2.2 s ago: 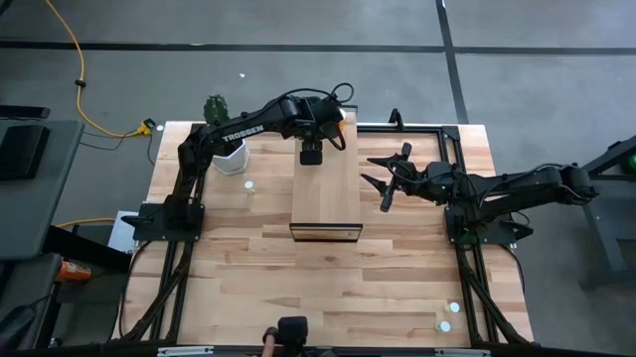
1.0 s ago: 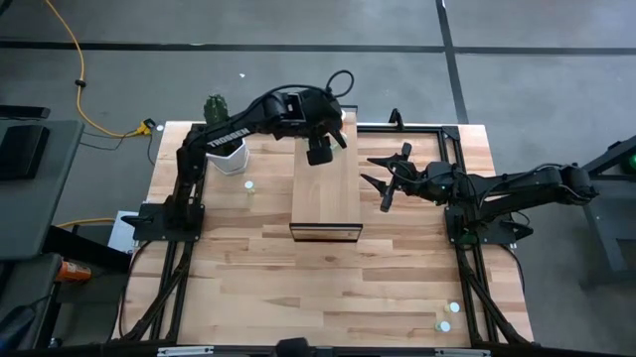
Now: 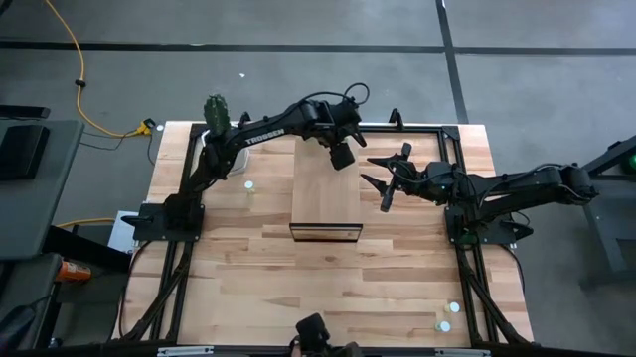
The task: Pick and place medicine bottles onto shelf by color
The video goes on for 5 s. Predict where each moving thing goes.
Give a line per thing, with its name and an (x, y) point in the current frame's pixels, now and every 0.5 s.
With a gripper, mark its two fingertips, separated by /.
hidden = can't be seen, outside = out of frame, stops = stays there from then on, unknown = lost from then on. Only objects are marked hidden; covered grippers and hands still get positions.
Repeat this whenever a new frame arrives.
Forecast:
small green medicine bottle: hidden hidden hidden hidden hidden hidden (343, 142) (346, 145) (350, 149) stops
robot's left gripper: (338, 138)/(343, 149) (336, 136)/(341, 147) (336, 140)/(339, 147) (336, 141)/(339, 146) (335, 140)/(337, 145) (331, 129)/(334, 134) (337, 128)/(339, 133) (338, 151)/(339, 157) (345, 160)/(346, 166) (348, 151)/(349, 157) (349, 150)/(350, 156)
robot's right gripper: (361, 173)/(366, 160) (361, 173)/(366, 160) (361, 173)/(366, 160) (361, 173)/(366, 160) (361, 173)/(366, 160) (361, 173)/(366, 160) (361, 173)/(366, 159) (360, 171)/(365, 158) (349, 161)/(352, 148) (350, 151)/(354, 139) (349, 148)/(351, 142)

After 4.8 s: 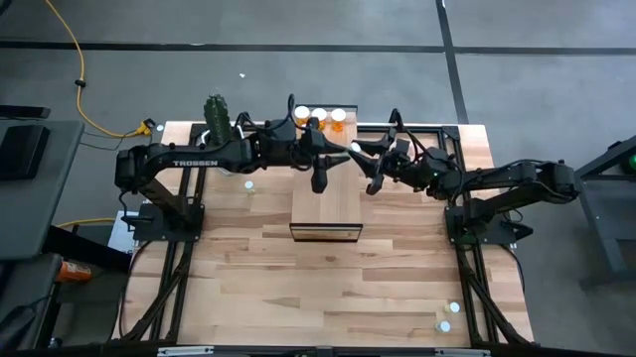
small green medicine bottle: (353, 150) (353, 150) (347, 146) (340, 142) (317, 135) stops
robot's left gripper: (349, 151)/(349, 157) (349, 150)/(350, 156) (345, 143)/(348, 159) (308, 133)/(312, 152) stops
robot's right gripper: (349, 150)/(352, 141) (349, 149)/(352, 142) (349, 148)/(352, 142) (336, 140)/(341, 134) (311, 134)/(315, 129) stops

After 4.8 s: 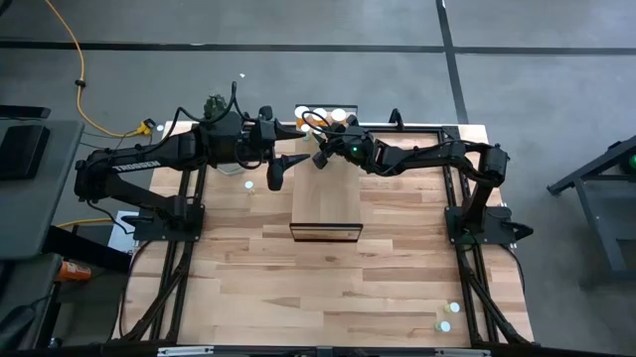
robot's left gripper: (306, 134)/(310, 154) (306, 134)/(310, 154) (306, 134)/(310, 154) (305, 133)/(309, 153) (300, 131)/(304, 151) (299, 156)/(300, 175) (272, 172)/(273, 192) (273, 172)/(274, 192) (274, 172)/(275, 191) (274, 169)/(274, 186) (275, 177)/(274, 193)
robot's right gripper: (313, 133)/(318, 128) (313, 133)/(318, 128) (311, 137)/(320, 127) (314, 139)/(323, 128) (320, 150)/(329, 138) (356, 172)/(364, 159) (377, 168)/(383, 155) (374, 171)/(379, 157) (392, 245)/(399, 233) (432, 323)/(447, 315) (436, 329)/(452, 321)

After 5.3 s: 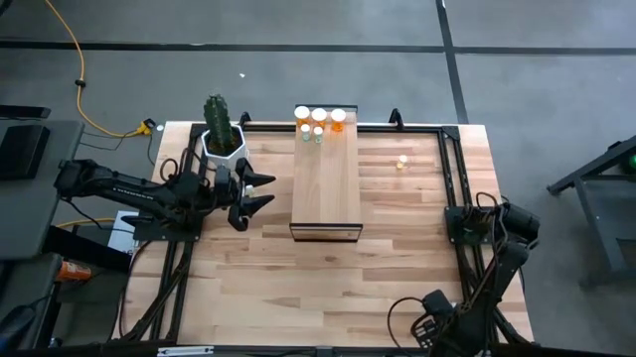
robot's left gripper: (275, 179)/(274, 196) (275, 179)/(274, 196) (276, 179)/(275, 197) (275, 179)/(275, 197) (276, 180)/(275, 197) (276, 180)/(275, 197) (277, 182)/(276, 198) (277, 182)/(276, 198) (280, 181)/(281, 197) (282, 176)/(285, 192) (290, 189)/(290, 206)
robot's right gripper: (438, 328)/(453, 321) (438, 329)/(453, 322) (441, 328)/(451, 324) (441, 331)/(448, 328) (409, 324)/(415, 318) (365, 283)/(369, 274) (357, 267)/(359, 258) (349, 223)/(351, 214) (343, 153)/(346, 146) (343, 141)/(346, 134) (343, 143)/(346, 137)

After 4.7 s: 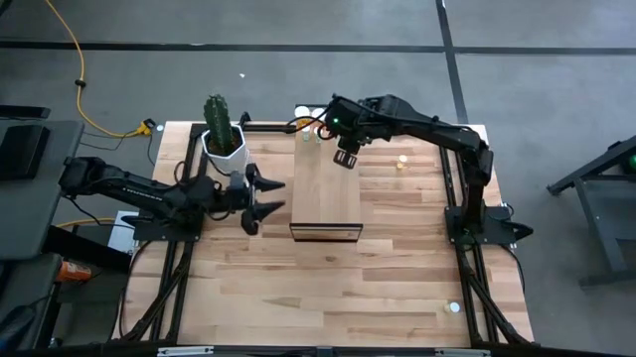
robot's right gripper: (344, 142)/(347, 135) (338, 138)/(342, 131) (340, 141)/(343, 134) (336, 139)/(339, 133) (333, 140)/(337, 134) (335, 139)/(339, 132) (334, 139)/(339, 130) (349, 140)/(354, 131) (357, 156)/(361, 146) (353, 155)/(358, 146) (345, 155)/(351, 146)

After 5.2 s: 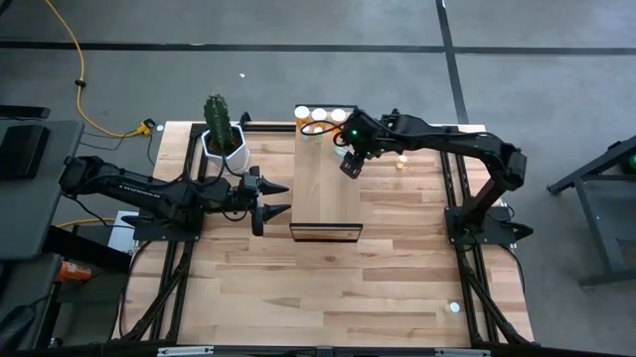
small green medicine bottle: (343, 153) (344, 153) (344, 152) (346, 148) (338, 170) (327, 197) (320, 203) (315, 205) stops
robot's left gripper: (289, 190)/(291, 206) (289, 190)/(291, 206) (289, 191)/(291, 206) (289, 191)/(291, 206) (292, 188)/(295, 203) (304, 188)/(304, 190) (308, 192)/(308, 192) (309, 195)/(309, 195) stops
robot's right gripper: (345, 158)/(353, 147) (345, 164)/(353, 152) (345, 163)/(352, 152) (349, 154)/(353, 149) (346, 181)/(348, 175) (334, 205)/(335, 198) (327, 208)/(328, 201) (324, 211)/(325, 205) (321, 207)/(322, 199) (316, 205)/(316, 198) (312, 204)/(312, 197)

